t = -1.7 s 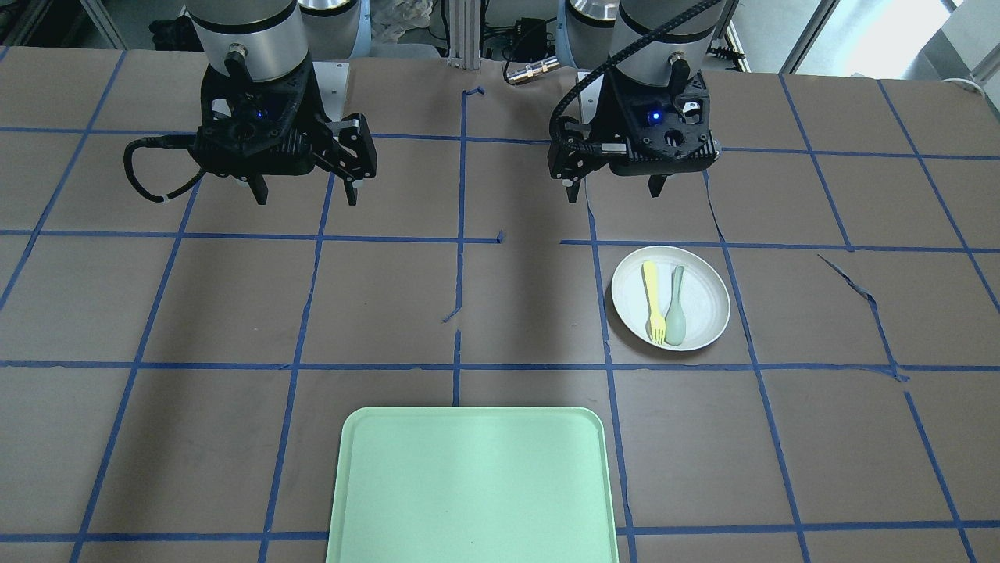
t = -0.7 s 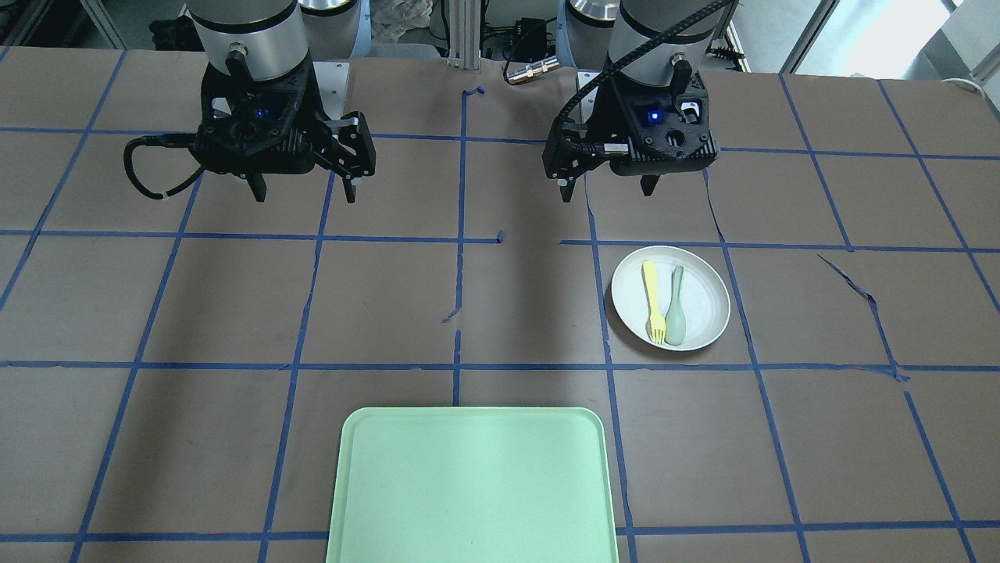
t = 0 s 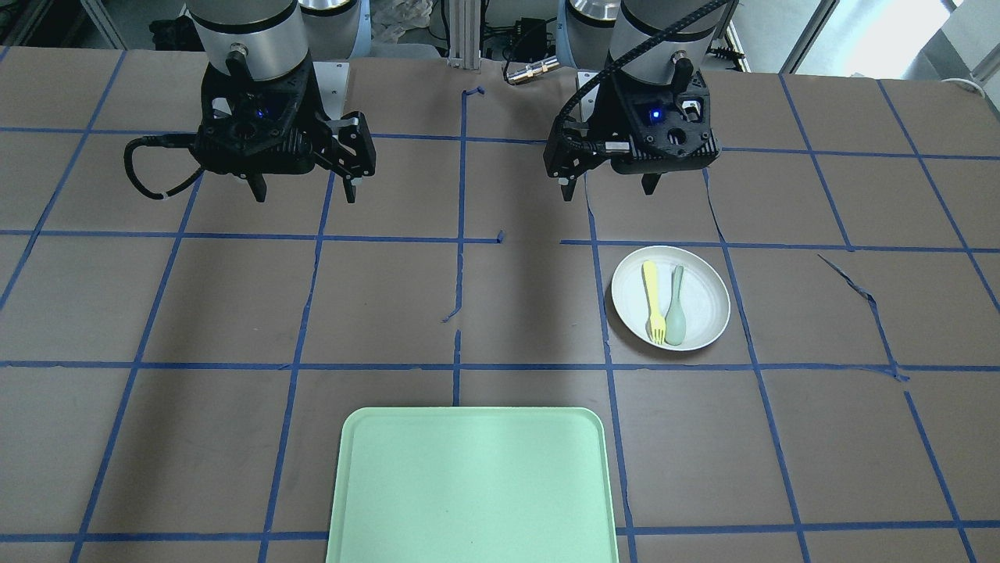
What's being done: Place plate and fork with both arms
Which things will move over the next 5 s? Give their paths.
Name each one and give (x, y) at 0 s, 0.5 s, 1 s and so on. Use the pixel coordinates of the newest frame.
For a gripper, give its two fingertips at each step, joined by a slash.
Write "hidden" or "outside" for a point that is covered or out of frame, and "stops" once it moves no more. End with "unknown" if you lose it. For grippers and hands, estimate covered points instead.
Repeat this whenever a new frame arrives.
white round plate: (670, 297) (670, 297) (670, 297) (670, 297) (670, 297) (670, 297) (670, 297) (670, 297) (662, 307) (635, 339) (608, 372)
yellow plastic fork: (653, 302) (653, 302) (653, 302) (653, 302) (653, 302) (653, 302) (653, 302) (653, 302) (645, 311) (617, 344) (589, 377)
pale green spoon: (675, 306) (675, 306) (675, 306) (675, 306) (675, 306) (675, 306) (675, 306) (675, 306) (667, 315) (641, 346) (614, 377)
robot's left gripper: (643, 189)/(569, 194) (642, 192)/(569, 197) (643, 192)/(569, 197) (643, 191)/(569, 197) (644, 192)/(571, 198) (721, 230)/(651, 229) (778, 289)/(721, 285) (749, 304)/(703, 300) (722, 304)/(706, 303) (709, 316)/(706, 316) (663, 371)/(661, 371)

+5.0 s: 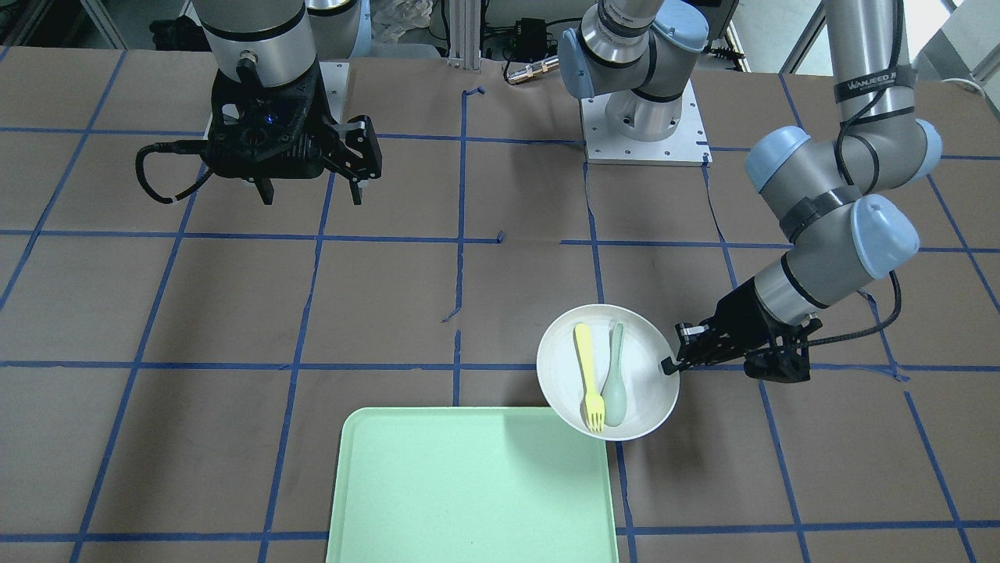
white round plate: (608, 372) (564, 412) (520, 452) (483, 486) stops
yellow plastic fork: (589, 377) (548, 416) (506, 455) (470, 488) stops
pale green spoon: (614, 377) (573, 415) (532, 454) (497, 486) stops
robot's left gripper: (663, 371)/(661, 371) (589, 458)/(587, 457) (545, 485)/(542, 484) (600, 484)/(563, 482) (689, 399)/(622, 399) (715, 279)/(643, 282) (702, 204)/(631, 205) (697, 197)/(628, 198) stops
robot's right gripper: (356, 201)/(275, 201) (356, 201)/(276, 201) (356, 201)/(275, 201) (356, 202)/(275, 201) (356, 202)/(276, 201) (356, 202)/(276, 202) (360, 218)/(279, 218) (416, 338)/(337, 339) (472, 458)/(404, 462) (491, 467)/(448, 470) (491, 459)/(460, 460)

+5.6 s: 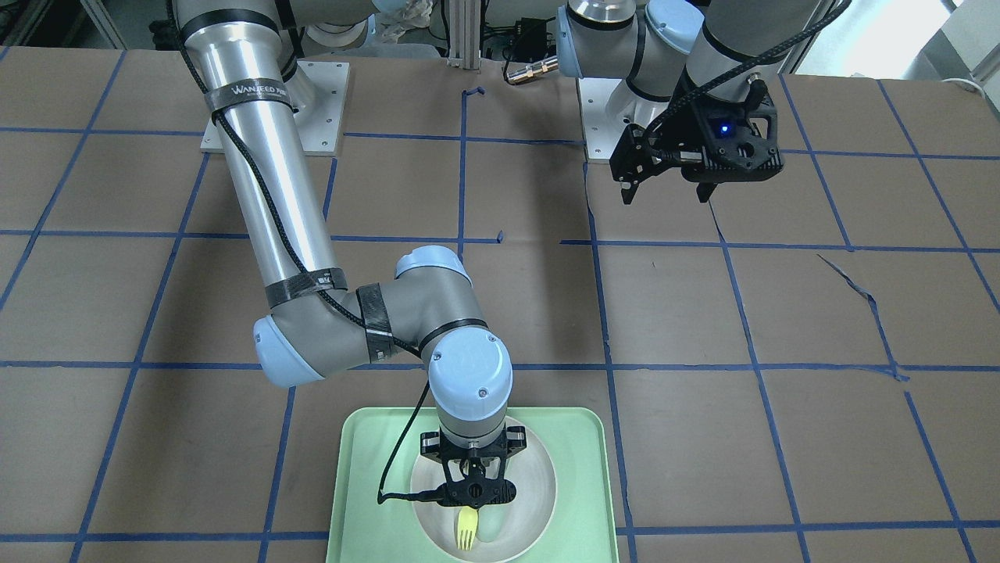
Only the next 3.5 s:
yellow plastic fork: (470, 488) (443, 493) (417, 499) (393, 503) (386, 495) (380, 489) stops
robot's right gripper: (487, 458)/(463, 459) (482, 458)/(467, 459) (445, 469)/(429, 470) (402, 467)/(387, 468) (397, 457)/(378, 459) (392, 400)/(328, 404) (364, 271)/(285, 273) (354, 228)/(275, 230)

